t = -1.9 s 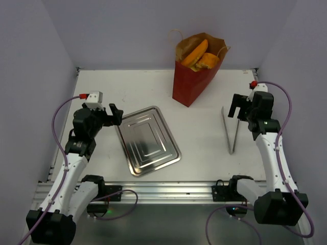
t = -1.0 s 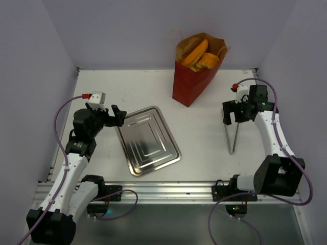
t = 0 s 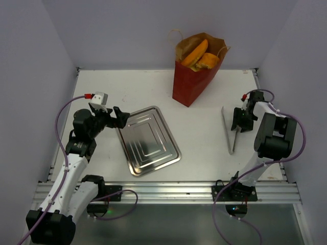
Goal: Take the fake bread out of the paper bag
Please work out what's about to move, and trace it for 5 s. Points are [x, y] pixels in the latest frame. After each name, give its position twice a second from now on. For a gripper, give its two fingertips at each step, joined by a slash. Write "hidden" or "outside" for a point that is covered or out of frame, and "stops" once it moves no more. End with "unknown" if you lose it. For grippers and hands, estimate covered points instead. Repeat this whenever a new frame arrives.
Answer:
metal tongs: [231, 128] [230, 127] [226, 124] [223, 120] [212, 121] [205, 122] [204, 123] [201, 125] [177, 121] [111, 103] [103, 110]
robot's left gripper: [113, 110]/[129, 113] [114, 108]/[130, 113] [119, 108]/[133, 114] [142, 122]/[150, 130] [184, 137]/[186, 143] [203, 133]/[204, 139] [210, 132]/[210, 133] [210, 133]/[210, 133] [187, 126]/[187, 126] [117, 104]/[117, 104] [105, 109]/[105, 109]
robot's right gripper: [232, 129]/[241, 131] [234, 127]/[240, 129] [235, 128]/[236, 128] [229, 119]/[230, 119] [210, 119]/[210, 119] [205, 121]/[205, 121] [204, 120]/[204, 120] [202, 123]/[206, 120] [208, 122]/[217, 116] [212, 122]/[222, 116] [213, 122]/[223, 117]

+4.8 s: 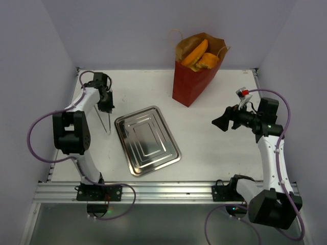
metal tongs: [104, 110] [103, 110] [101, 109] [101, 109] [101, 109] [101, 109] [104, 103] [116, 103] [126, 107] [127, 106] [128, 105]
robot's left gripper: [110, 112]/[110, 112] [106, 110]/[106, 110] [103, 114]/[109, 113] [91, 103]/[108, 100] [94, 122]/[110, 118] [97, 117]/[106, 114] [104, 113]/[104, 113] [118, 110]/[122, 109] [125, 112]/[128, 111] stops
robot's right gripper: [212, 121]/[223, 116] [212, 122]/[222, 117] [213, 122]/[223, 116] [213, 123]/[223, 116] [213, 123]/[223, 116] [213, 123]/[223, 116] [213, 123]/[223, 117] [222, 94]/[235, 90] [218, 72]/[231, 76] [205, 64]/[215, 69] [209, 67]/[213, 69]

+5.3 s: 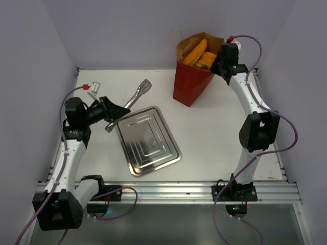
metal tongs: [129, 105] [138, 99] [151, 106] [161, 117] [169, 122] [172, 119] [175, 117] [176, 115] [177, 115] [176, 118] [174, 123]
red paper bag: [197, 68] [205, 81] [208, 96] [207, 97] [206, 98] [205, 100] stops
long bread loaf: [195, 53] [192, 70] [193, 99] [193, 100] [194, 102] [194, 104] [195, 106] [195, 106] [194, 106] [195, 108] [196, 114]
round bread bun: [206, 61] [209, 68] [201, 84] [199, 86] [198, 89] [198, 92] [197, 94] stops
triangular sandwich: [197, 69] [205, 83] [207, 99] [208, 99] [208, 100] stops
robot's left gripper: [127, 110]/[129, 110] [135, 104]/[138, 105] [148, 112]/[151, 113] [161, 128]/[164, 128] [167, 126]/[170, 124] [171, 122]/[174, 120] [173, 123]/[177, 119] [174, 121]/[178, 117] [177, 119]/[178, 117] [176, 120]/[176, 120] [176, 126]/[176, 125]
robot's right gripper: [213, 68]/[213, 68] [224, 69]/[225, 69] [224, 79]/[225, 78] [222, 83]/[222, 83] [218, 89]/[219, 89] [216, 92]/[216, 92] [215, 94]/[215, 94] stops

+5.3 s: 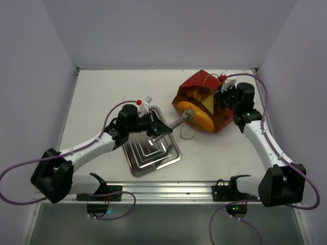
metal tongs: [173, 126] [155, 131] [140, 135] [141, 138] [140, 137] [139, 134] [137, 131] [134, 128] [139, 128] [160, 129] [178, 112]
long bread loaf: [197, 116] [177, 122] [160, 128] [163, 131] [162, 133] [162, 132] [161, 133] [157, 135] [151, 135] [152, 135] [155, 134]
robot's left gripper: [171, 131]/[172, 131] [145, 140]/[145, 139] [139, 139]/[140, 139] [141, 142]/[141, 142] [140, 141]/[140, 141] [136, 138]/[141, 137] [134, 136]/[139, 135] [130, 133]/[136, 132] [135, 134]/[139, 133] [155, 136]/[160, 136] [177, 114]/[182, 115]

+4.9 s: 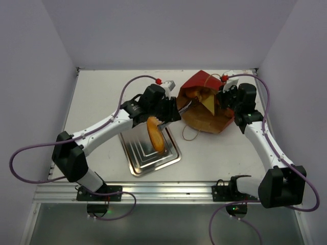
metal tongs: [177, 113] [183, 105] [185, 106] [185, 105] [184, 105] [183, 109] [183, 108] [181, 118] [179, 134] [182, 137] [185, 136]
round bread bun: [197, 94] [196, 94] [195, 95] [195, 96] [197, 104] [197, 107] stops
robot's left gripper: [175, 117]/[180, 118] [180, 105]/[186, 106] [179, 105]/[186, 107] [180, 105]/[187, 107] [180, 104]/[187, 107] [177, 110]/[184, 113] [179, 104]/[186, 107] [176, 123]/[182, 127] [178, 135]/[184, 140] [177, 133]/[183, 138] [182, 132]/[188, 137]

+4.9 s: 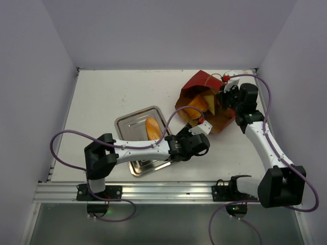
metal tongs: [184, 137] [187, 134] [185, 130] [184, 126] [181, 117] [180, 116] [172, 123] [144, 119] [123, 128] [123, 139] [124, 144]
round bread bun: [196, 107] [196, 106] [195, 103] [195, 101] [197, 99] [201, 99] [197, 104] [164, 95] [133, 101] [132, 115] [132, 120]
robot's left gripper: [181, 133]/[187, 138] [183, 132]/[189, 136] [178, 126]/[184, 130] [179, 127]/[180, 127] [182, 121]/[182, 121] [181, 120]/[181, 120] [174, 129]/[174, 129] [143, 125]/[143, 125] [125, 132]/[125, 132] [125, 143]/[125, 143] [126, 148]/[127, 148]

